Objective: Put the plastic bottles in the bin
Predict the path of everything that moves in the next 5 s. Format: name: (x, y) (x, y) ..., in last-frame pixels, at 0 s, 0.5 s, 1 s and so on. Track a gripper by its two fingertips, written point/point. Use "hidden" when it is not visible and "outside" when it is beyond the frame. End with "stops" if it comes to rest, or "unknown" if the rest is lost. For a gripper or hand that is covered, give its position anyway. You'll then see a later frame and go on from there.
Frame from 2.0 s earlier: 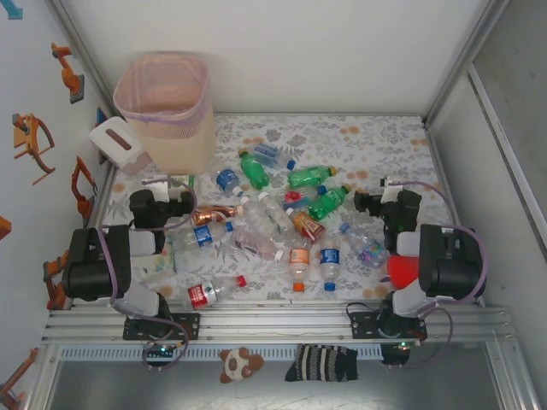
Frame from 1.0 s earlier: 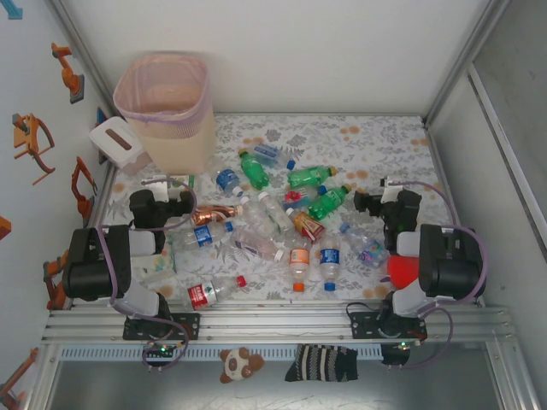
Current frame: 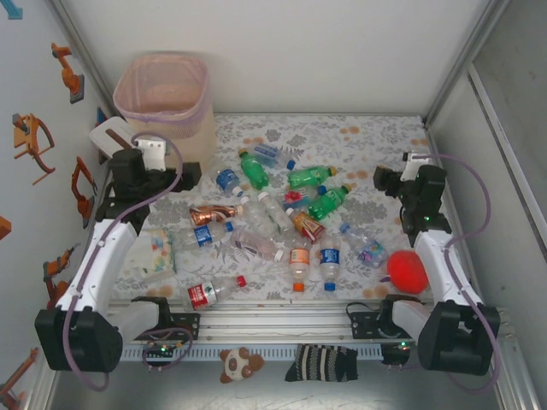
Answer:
clear bottle with red label and red cap: (214, 291) (214, 291) (214, 291) (214, 291) (214, 291) (214, 291) (214, 291) (232, 268) (209, 190) (185, 112) (167, 50)
robot's left gripper: (164, 161)/(194, 164) (216, 189)/(238, 209) (238, 232)/(253, 257) (238, 259)/(248, 281) (237, 270)/(244, 289) (237, 274)/(242, 289) (238, 277)/(241, 287) (257, 248)/(261, 257) (245, 155)/(253, 161) (195, 62)/(205, 65) (148, 29)/(158, 29)
robot's right gripper: (382, 166)/(405, 169) (385, 168)/(405, 175) (387, 171)/(407, 179) (388, 171)/(408, 178) (389, 172)/(408, 180) (390, 174)/(410, 181) (392, 172)/(412, 180) (397, 171)/(418, 179) (395, 171)/(415, 179) (390, 172)/(410, 178) (391, 172)/(411, 179)

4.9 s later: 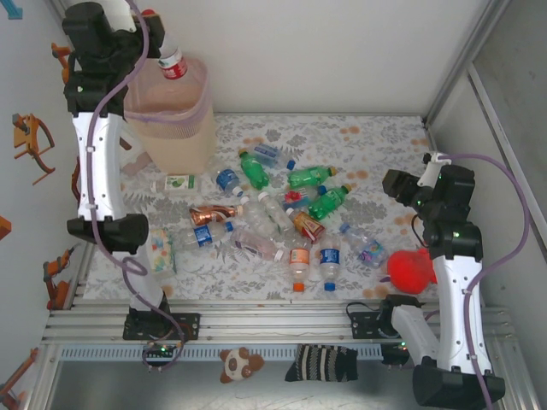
robot's left gripper: (148, 20)/(159, 20) (165, 76)/(173, 75) (176, 112)/(185, 111) (175, 114)/(192, 113) (157, 83)/(177, 82) (136, 130)/(157, 123) (142, 182)/(159, 165) (145, 202)/(151, 182) (149, 196)/(151, 178) (151, 194)/(153, 178) (155, 192)/(157, 179)

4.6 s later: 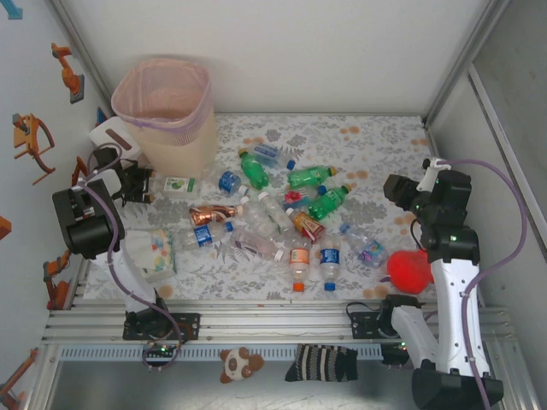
clear bottle with white and green label: (176, 186) (175, 187) (173, 188) (167, 172) (158, 143) (154, 107) (154, 92) (157, 105) hidden hidden hidden
beige bin with pink liner: (167, 118) (167, 118) (167, 118) (167, 118) (167, 118) (167, 118) (167, 118) (167, 118) (166, 119) (162, 127) (162, 129)
robot's left gripper: (151, 194)/(153, 178) (155, 192)/(157, 179) (155, 196)/(157, 185) (136, 178)/(140, 168) (122, 143)/(131, 137) (123, 80)/(136, 79) (132, 55)/(145, 56) (149, 86)/(160, 88) (161, 108)/(171, 109) (165, 127)/(178, 128) (157, 107)/(176, 108)

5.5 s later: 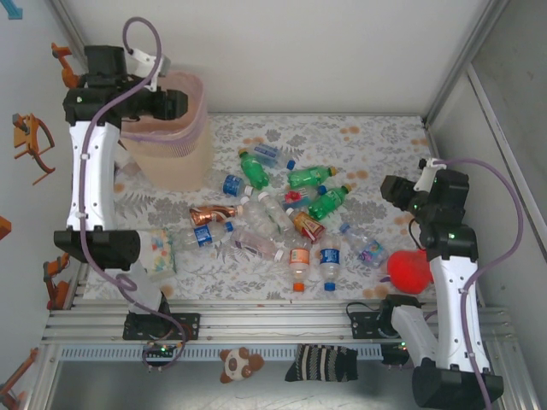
clear bottle with blue label and blue cap: (203, 235) (203, 235) (203, 235) (204, 236) (204, 237) (205, 238) (207, 237) (205, 232) (195, 203) (176, 142) (156, 98)
robot's left gripper: (167, 99)/(186, 103) (197, 158)/(212, 169) (193, 209)/(205, 224) (187, 225)/(201, 247) (189, 231)/(200, 252) (197, 231)/(208, 250) (202, 232)/(211, 246) (203, 229)/(212, 241) (198, 199)/(209, 212) (177, 134)/(194, 145) (143, 82)/(161, 89)

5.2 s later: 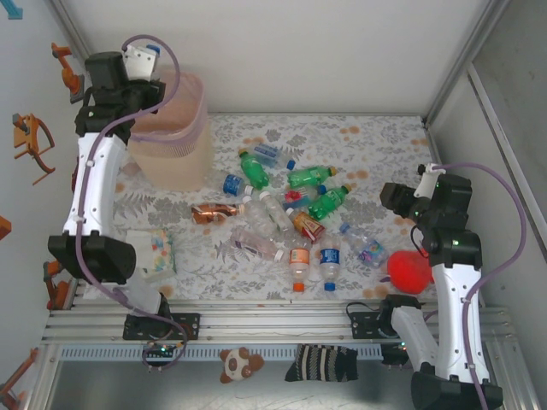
clear bottle with blue label and blue cap: (149, 86) (147, 101) hidden hidden hidden hidden hidden hidden hidden hidden hidden
robot's left gripper: (140, 79)/(157, 85) (146, 107)/(160, 112) (149, 129)/(164, 134) (149, 130)/(168, 135) (145, 114)/(166, 118) (147, 114)/(170, 116) (159, 128)/(180, 131) (161, 129)/(181, 132) (162, 133)/(181, 135) stops
robot's right gripper: (387, 186)/(406, 191) (389, 184)/(408, 190) (387, 185)/(405, 191) (379, 196)/(396, 202) (362, 208)/(376, 210) (343, 218)/(358, 216) (338, 228)/(354, 224) (343, 226)/(357, 221) (344, 222)/(355, 219) (347, 223)/(355, 220) (349, 214)/(357, 212)

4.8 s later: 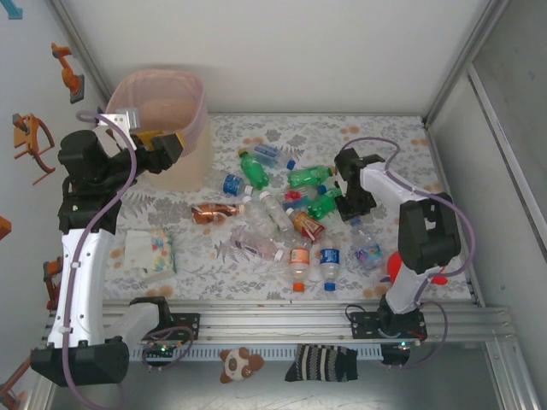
clear bottle with colourful label: (365, 245) (364, 232) (360, 215) (341, 206) hidden hidden hidden hidden (421, 217) (417, 209) (413, 201)
clear bottle with blue label and blue cap: (330, 261) (330, 261) (330, 261) (330, 261) (327, 268) (325, 274) stops
robot's left gripper: (162, 133)/(180, 135) (170, 134)/(188, 136) (229, 146)/(244, 153) (301, 175)/(315, 186) (325, 186)/(337, 196) (320, 185)/(334, 195) (316, 182)/(330, 191) (314, 181)/(328, 191) stops
robot's right gripper: (349, 217)/(356, 215) (351, 200)/(359, 198) (354, 179)/(363, 179) (346, 164)/(354, 165) (347, 167)/(354, 168) (366, 186)/(383, 190) (426, 197)/(448, 217) (426, 203)/(441, 230) (424, 201)/(436, 226) (425, 206)/(435, 223) (415, 183)/(424, 197)

